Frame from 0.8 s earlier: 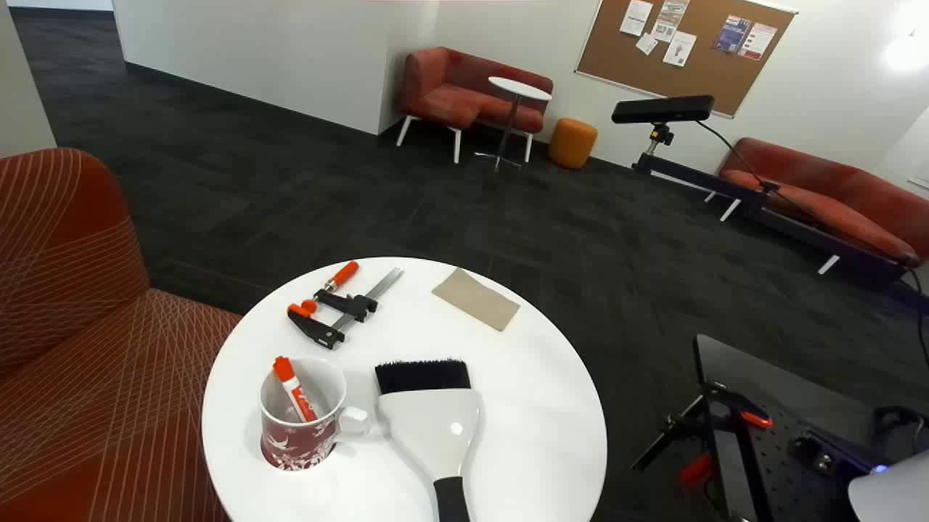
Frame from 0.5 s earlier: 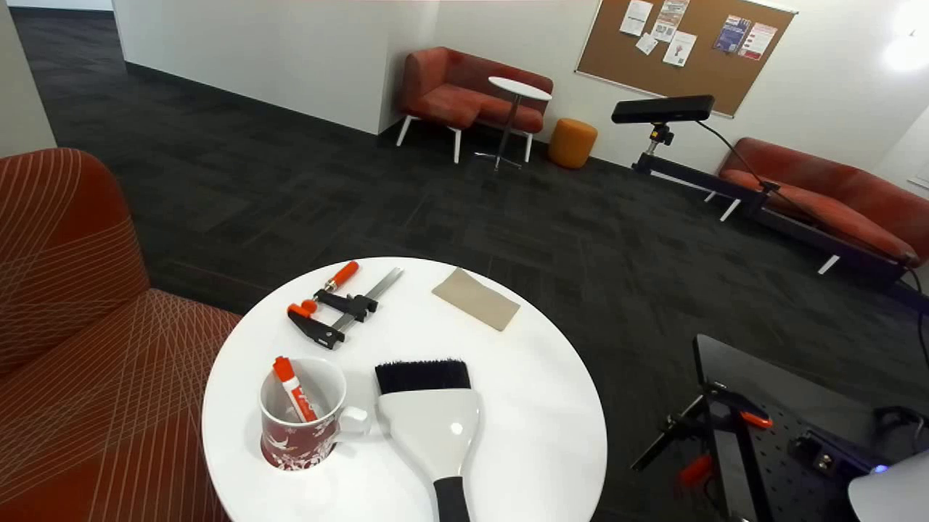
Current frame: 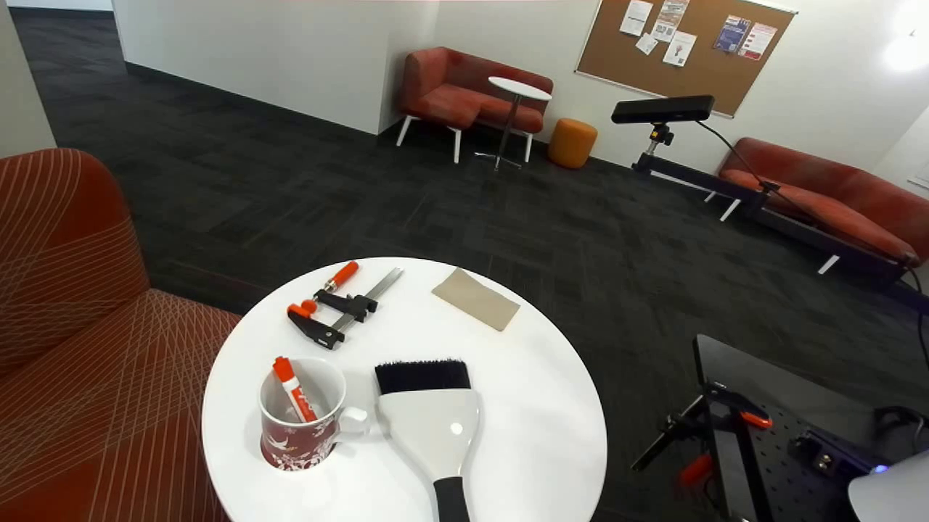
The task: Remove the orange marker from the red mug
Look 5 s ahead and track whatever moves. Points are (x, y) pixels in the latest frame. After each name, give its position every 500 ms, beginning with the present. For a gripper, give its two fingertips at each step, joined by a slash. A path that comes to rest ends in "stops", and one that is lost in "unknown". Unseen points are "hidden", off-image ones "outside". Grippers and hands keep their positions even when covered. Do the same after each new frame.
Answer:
gripper: outside (786, 97)/(845, 104) (598, 139)/(566, 166) (558, 152)/(511, 183) (507, 205)/(448, 245) (425, 293)/(361, 347) (368, 329)/(298, 385) (345, 350)/(277, 408) (353, 345)/(288, 396) (344, 364)/(303, 398) (330, 369)/(292, 399)

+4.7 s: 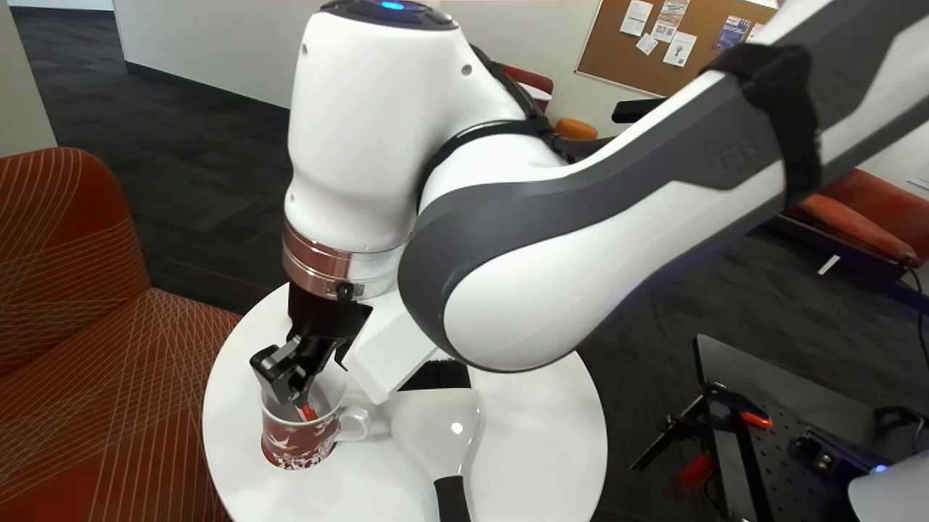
orange marker: (300, 399) (302, 400) (304, 401) (302, 403) (294, 387) (315, 320) (419, 272) (437, 269) (442, 273) (447, 280) (447, 319)
gripper: (339, 364)/(297, 399) (322, 374)/(290, 400) (316, 374)/(287, 397) (302, 385)/(289, 396) (280, 372)/(266, 382) (307, 287)/(292, 294) (423, 240)/(410, 245) (440, 248)/(428, 252) (439, 240)/(428, 244) (442, 259)/(433, 264) (439, 300)/(431, 306)

